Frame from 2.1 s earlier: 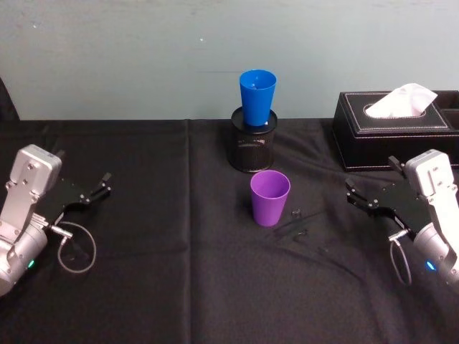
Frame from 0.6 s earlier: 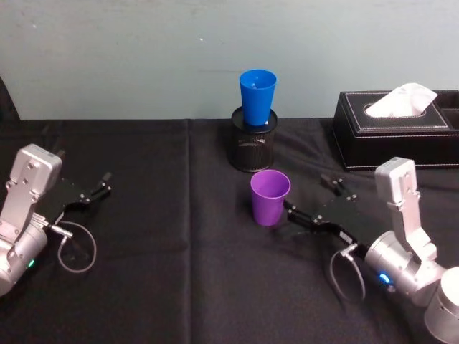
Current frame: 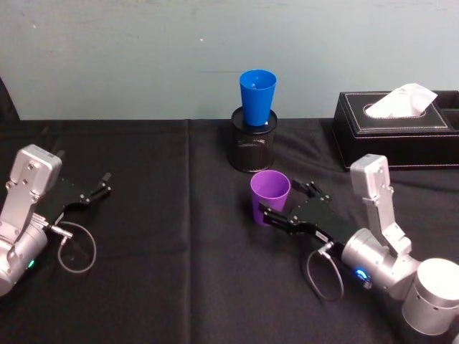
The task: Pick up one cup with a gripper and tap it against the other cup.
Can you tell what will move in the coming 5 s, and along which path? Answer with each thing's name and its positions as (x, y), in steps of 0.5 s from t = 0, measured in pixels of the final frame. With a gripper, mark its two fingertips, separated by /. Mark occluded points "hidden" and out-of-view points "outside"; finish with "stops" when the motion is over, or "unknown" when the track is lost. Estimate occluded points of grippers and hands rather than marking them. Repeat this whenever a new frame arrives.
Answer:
purple plastic cup: (270, 198) (270, 198) (270, 198) (269, 193) (272, 171) (275, 155) (276, 151) stops
robot's right gripper: (261, 204)/(294, 183) (249, 196)/(281, 175) (246, 197)/(279, 177) (248, 198)/(272, 183) (252, 175)/(277, 161) (253, 147)/(281, 135) stops

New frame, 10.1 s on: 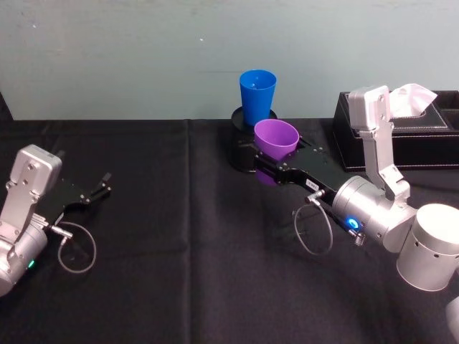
purple plastic cup: (275, 151) (275, 151) (275, 151) (274, 144) (270, 132) (263, 120) stops
robot's right gripper: (253, 149)/(280, 136) (253, 149)/(280, 137) (253, 149)/(280, 137) (250, 146)/(277, 134) (250, 127)/(277, 118) (243, 116)/(269, 109) (241, 112)/(267, 105) stops

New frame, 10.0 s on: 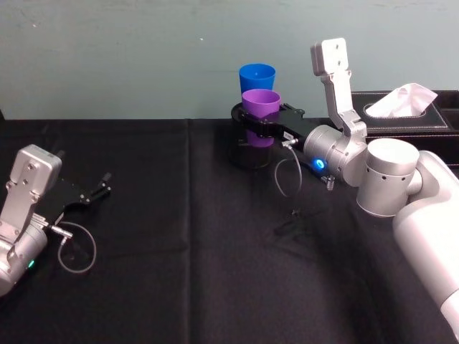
purple plastic cup: (260, 118) (260, 118) (260, 118) (260, 118) (260, 118) (260, 118) (264, 133) (268, 157) (274, 195) (277, 202) (280, 210)
robot's right gripper: (242, 113)/(267, 105) (242, 113)/(267, 105) (242, 113)/(267, 105) (242, 113)/(267, 105) (242, 113)/(267, 105) (242, 113)/(267, 105) (242, 113)/(267, 105) (249, 154)/(278, 144) (254, 198)/(284, 186) (255, 204)/(289, 193) (277, 168)/(321, 157)

